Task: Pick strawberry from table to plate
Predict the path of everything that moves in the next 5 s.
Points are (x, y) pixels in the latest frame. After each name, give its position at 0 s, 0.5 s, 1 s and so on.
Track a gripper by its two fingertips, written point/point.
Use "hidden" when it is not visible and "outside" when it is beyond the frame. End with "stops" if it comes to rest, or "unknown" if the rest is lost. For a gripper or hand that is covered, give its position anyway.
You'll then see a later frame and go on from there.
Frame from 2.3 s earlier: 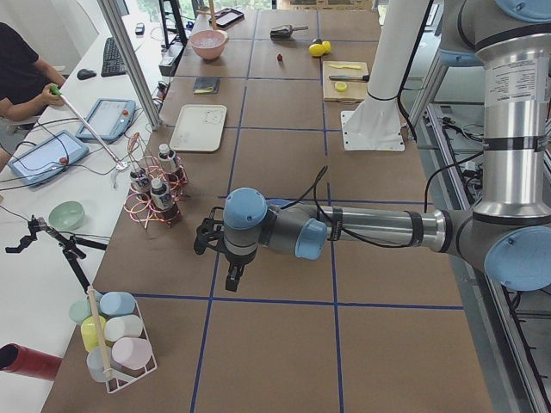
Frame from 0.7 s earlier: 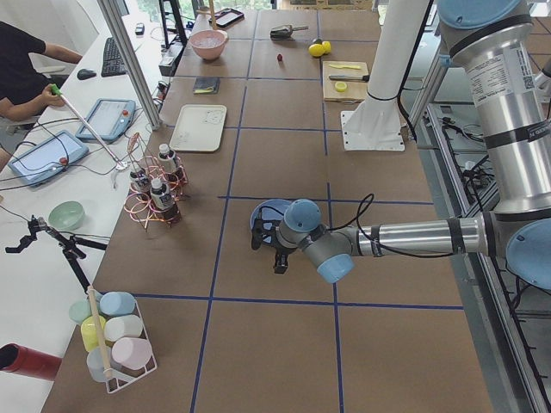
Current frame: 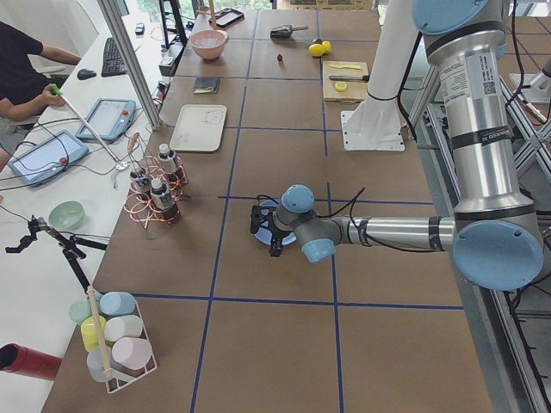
blue plate: (276, 222) (276, 222) (276, 222) (276, 222) (276, 222) (275, 221) (258, 207) (250, 178) (254, 142) (260, 125) (267, 125)
robot's left gripper: (271, 252)/(273, 228) (270, 251)/(271, 231) (270, 250)/(271, 235) (270, 250)/(271, 238) (271, 250)/(272, 240) (272, 245)/(272, 243) (264, 235)/(265, 234) (230, 190)/(230, 189) (245, 149)/(244, 148) (278, 136)/(278, 135) (286, 137)/(285, 135)

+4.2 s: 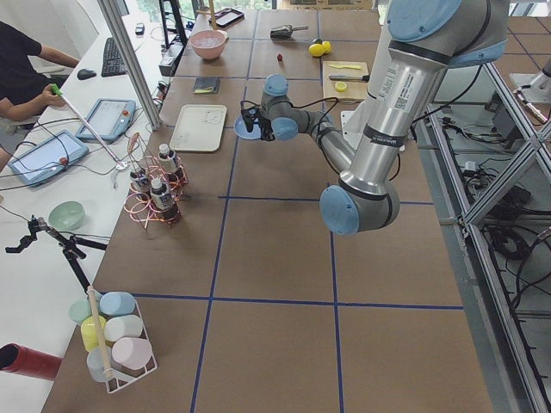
blue plate: (256, 126) (263, 125) (271, 125) (278, 125) stops
robot's left gripper: (263, 140)/(262, 139) (285, 136)/(284, 135) (287, 141)/(283, 132) (278, 142)/(272, 125) (262, 135)/(257, 118) (258, 135)/(253, 117) stops
robot's right gripper: (266, 1)/outside (266, 1)/outside (266, 2)/outside (265, 12)/(265, 7) (267, 33)/(268, 27) (275, 47)/(275, 40) (277, 55)/(277, 47) (278, 58)/(277, 50) (279, 59)/(279, 54) stops

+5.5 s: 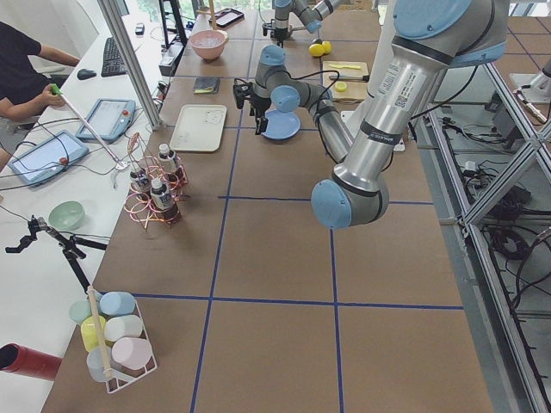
red strawberry: hidden hidden (254, 52) (258, 72) (263, 101) (269, 112) (275, 121) (278, 125) stops
robot's left gripper: (257, 134)/(252, 117) (256, 135)/(252, 117) (245, 142)/(244, 125) (231, 164)/(235, 147) (225, 194)/(234, 176) (223, 208)/(233, 189) (223, 212)/(233, 192) stops
robot's right gripper: (278, 61)/(278, 57) (273, 55)/(272, 52) (255, 57)/(256, 55) (256, 77)/(256, 74) (261, 105)/(261, 101) (270, 119)/(270, 115) (275, 125)/(275, 121) (276, 128)/(275, 122) (269, 119)/(270, 108) (254, 71)/(254, 60) (254, 36)/(252, 26)

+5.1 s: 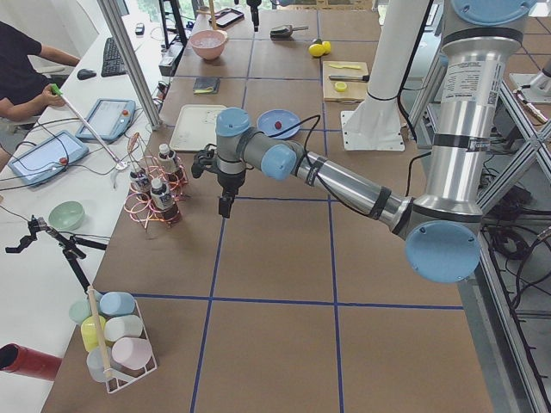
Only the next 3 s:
robot's left gripper: (226, 217)/(235, 196) (223, 245)/(234, 221) (234, 272)/(245, 246) (238, 276)/(248, 249) (244, 284)/(252, 256) (241, 300)/(246, 269) (241, 304)/(246, 272)
robot's right gripper: (256, 32)/(254, 22) (266, 13)/(265, 8) (269, 6)/(269, 1) (270, 4)/outside stops

